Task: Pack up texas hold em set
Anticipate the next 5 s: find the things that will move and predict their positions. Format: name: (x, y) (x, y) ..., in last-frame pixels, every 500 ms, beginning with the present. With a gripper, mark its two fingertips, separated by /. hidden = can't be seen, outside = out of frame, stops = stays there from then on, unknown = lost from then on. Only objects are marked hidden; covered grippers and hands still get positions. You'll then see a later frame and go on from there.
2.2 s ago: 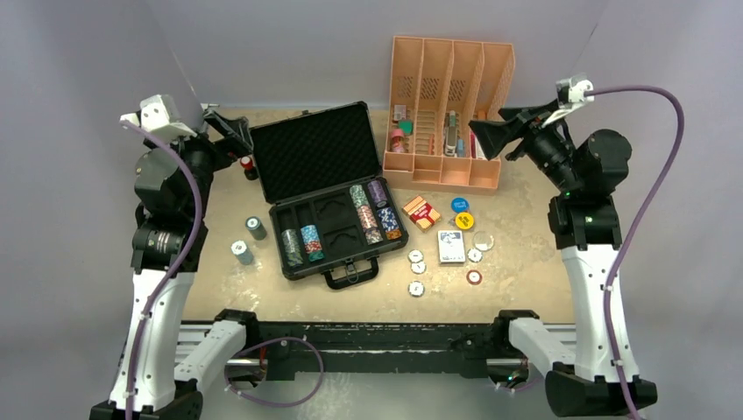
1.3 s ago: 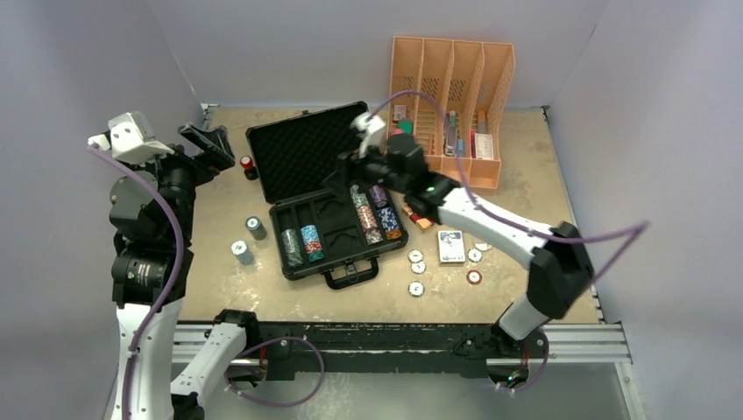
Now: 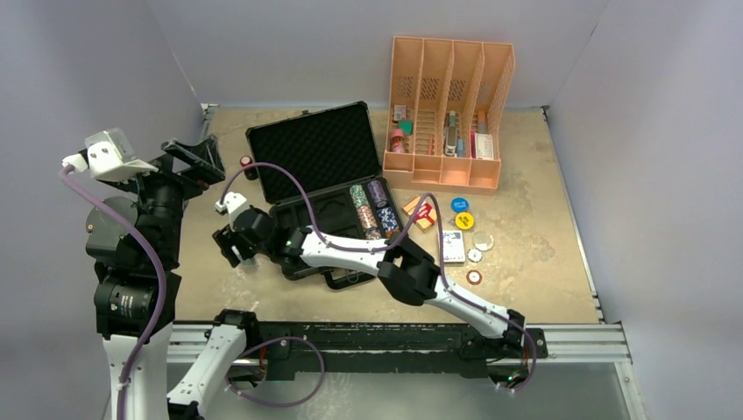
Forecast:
light blue chip stack: (243, 252) (243, 252) (243, 248) (258, 239) (292, 229) (325, 218) (340, 211) (342, 208) (343, 210) (337, 211) (326, 208)
robot's left gripper: (171, 150)/(213, 134) (174, 149)/(216, 133) (172, 152)/(214, 134) (198, 151)/(239, 138) (266, 175)/(297, 167) (309, 190)/(333, 191) (315, 198)/(335, 204) (327, 204)/(344, 213) (338, 209)/(350, 215) (338, 205)/(346, 207) (322, 209)/(332, 208)
robot's right gripper: (224, 251)/(244, 234) (233, 248)/(243, 239) (234, 259)/(243, 249) (287, 186)/(295, 180) (329, 181)/(333, 176) (333, 192)/(334, 189) (337, 195)/(336, 193) (336, 191)/(338, 189) (335, 192)/(336, 192) (333, 194)/(335, 193) (341, 164)/(351, 167)

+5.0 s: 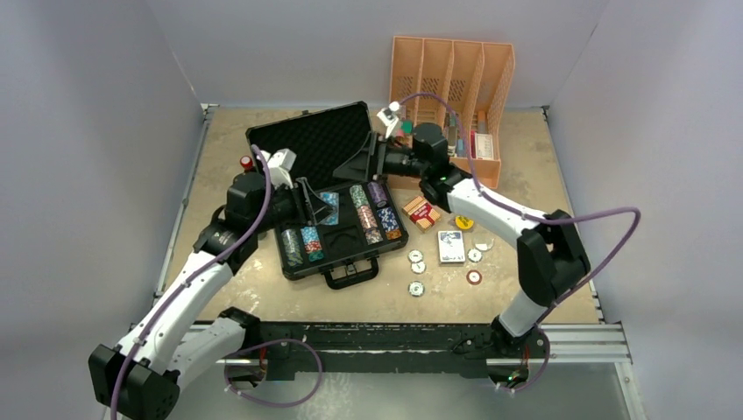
light blue chip stack: (329, 208) (302, 214) stops
dark green chip stack: (257, 227) hidden (257, 227) (257, 227) (257, 227) (257, 227) (257, 227) (257, 227) (257, 227) (257, 210) (299, 206)
robot's left gripper: (325, 208)/(335, 208) (290, 213)/(303, 208) (292, 210)/(305, 205) (297, 216)/(309, 211) (297, 216)/(310, 211) (288, 203)/(311, 194) (226, 219)/(252, 199) (236, 237)/(257, 218) (244, 231)/(257, 221) (241, 215)/(252, 206) (293, 204)/(303, 196)
robot's right gripper: (336, 171)/(345, 173) (372, 154)/(386, 158) (374, 165)/(390, 168) (373, 167)/(389, 170) (373, 167)/(388, 170) (373, 167)/(389, 170) (373, 171)/(389, 172) (378, 169)/(394, 169) (377, 171)/(393, 170) (365, 177)/(379, 171) (314, 193)/(323, 167)

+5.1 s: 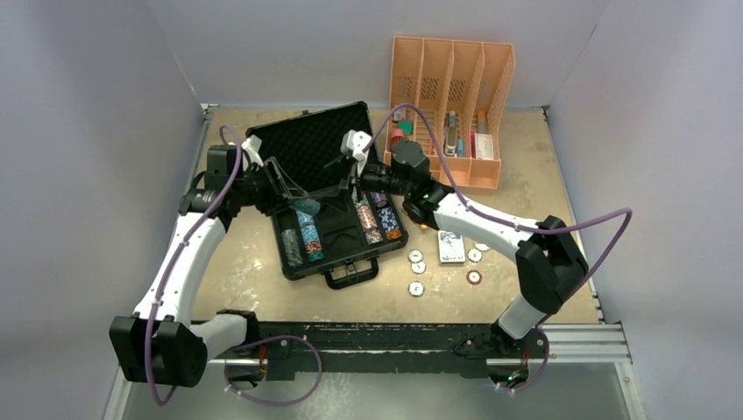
robot's left gripper: (297, 202)/(307, 194) (306, 194)/(315, 189) (304, 195)/(315, 188) (238, 149)/(261, 136) (226, 181)/(251, 167) (264, 198)/(287, 194) (302, 191)/(317, 196) (323, 204)/(332, 208) (317, 203)/(329, 208) (311, 205)/(326, 211) (314, 207)/(323, 211)
robot's right gripper: (315, 197)/(322, 170) (318, 210)/(319, 187) (316, 210)/(316, 196) (303, 218)/(308, 207) (287, 209)/(296, 201) (303, 183)/(310, 177) (310, 187)/(312, 181) (312, 192)/(312, 186) (312, 191)/(312, 186) (311, 193)/(311, 188) (311, 198)/(311, 193)

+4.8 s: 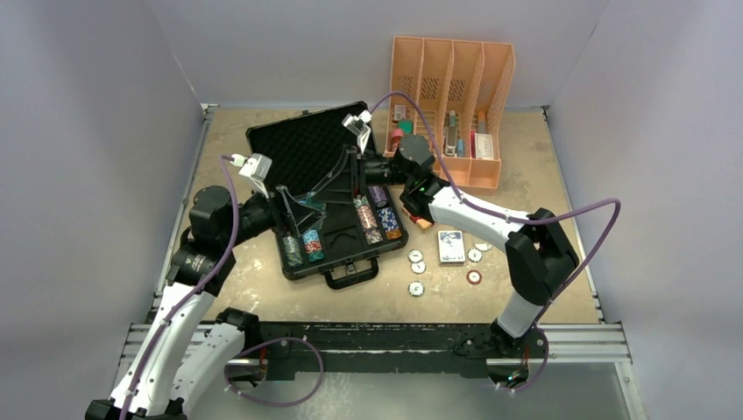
dark green chip stack: (311, 204) (307, 205) (289, 202) hidden (286, 218) stops
robot's left gripper: (311, 206)/(325, 212) (310, 206)/(320, 209) (282, 208)/(295, 202) (276, 211)/(288, 203) (279, 221)/(291, 214) (277, 223)/(296, 213) (270, 219)/(290, 208) (279, 182)/(299, 176) (283, 201)/(303, 197) stops
robot's right gripper: (312, 198)/(311, 193) (313, 193)/(313, 187) (363, 156)/(370, 156) (379, 176)/(387, 175) (376, 184)/(385, 184) (375, 182)/(383, 182) (378, 182)/(388, 182) (409, 192)/(424, 194) (415, 211)/(444, 206) (412, 222)/(435, 211) (415, 218)/(429, 210)

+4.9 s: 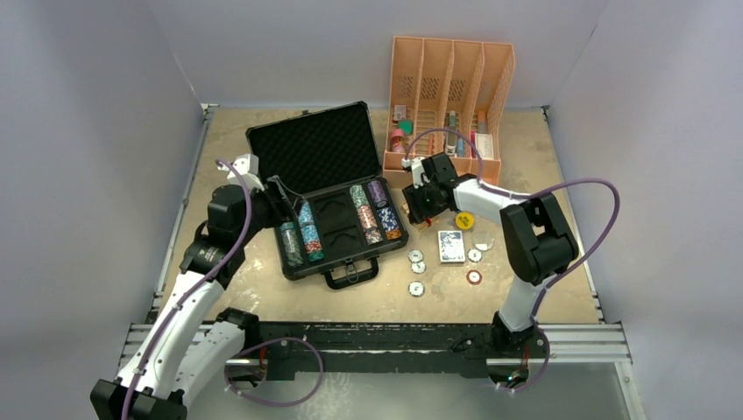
red and yellow card box: (420, 212) (414, 189) (390, 194) (368, 212) (347, 227) (337, 210) (327, 201) (330, 199) (333, 198) (333, 198) (334, 190)
robot's left gripper: (284, 201)/(304, 198) (289, 204)/(310, 200) (320, 197)/(333, 189) (344, 226)/(354, 217) (348, 231)/(351, 229) (333, 214)/(337, 211) (320, 203)/(324, 200) (328, 200)/(332, 196) (331, 200)/(337, 194) (332, 202)/(337, 199) (333, 190)/(338, 187)
robot's right gripper: (415, 218)/(429, 211) (412, 198)/(429, 189) (371, 222)/(381, 204) (355, 246)/(361, 227) (352, 243)/(356, 223) (356, 219)/(370, 196) (372, 209)/(391, 194) stops

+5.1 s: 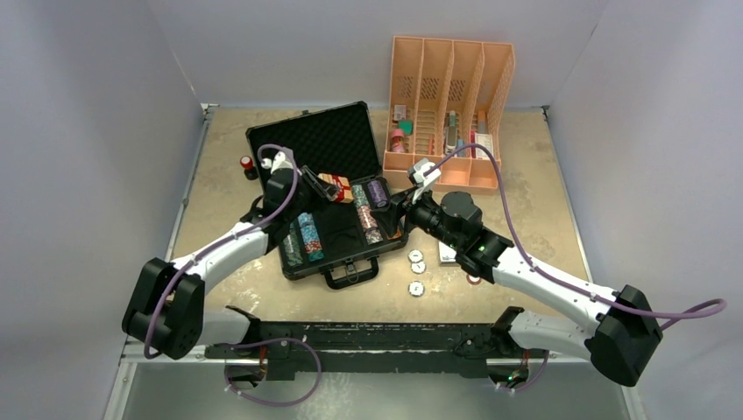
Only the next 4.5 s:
red and yellow card box: (334, 188) (335, 198) (335, 201) stops
robot's left gripper: (333, 191)/(337, 188) (333, 201)/(338, 197) (331, 207)/(344, 197) (315, 210)/(335, 198) (313, 209)/(327, 201) (317, 210)/(325, 205) (314, 200)/(324, 194) (323, 206)/(331, 202) (319, 207)/(331, 201) (306, 195)/(325, 189)
robot's right gripper: (371, 211)/(390, 196) (371, 211)/(390, 196) (371, 212)/(389, 197) (370, 213)/(388, 197) (370, 215)/(387, 198) (370, 214)/(389, 198) (374, 210)/(394, 197) (382, 206)/(404, 201) (415, 205)/(445, 213) (435, 218)/(465, 231)

